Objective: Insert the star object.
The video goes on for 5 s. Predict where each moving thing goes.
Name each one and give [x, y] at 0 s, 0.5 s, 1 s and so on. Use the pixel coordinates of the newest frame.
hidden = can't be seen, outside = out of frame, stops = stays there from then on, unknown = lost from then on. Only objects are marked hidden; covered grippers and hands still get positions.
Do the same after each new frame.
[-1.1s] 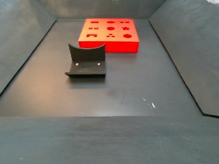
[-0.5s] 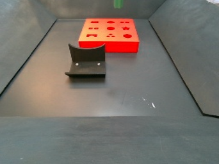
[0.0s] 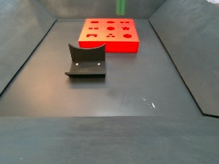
green star-shaped peg: [120, 8] [121, 10] [119, 11] [121, 12] [125, 12] [126, 13] [128, 14] stops

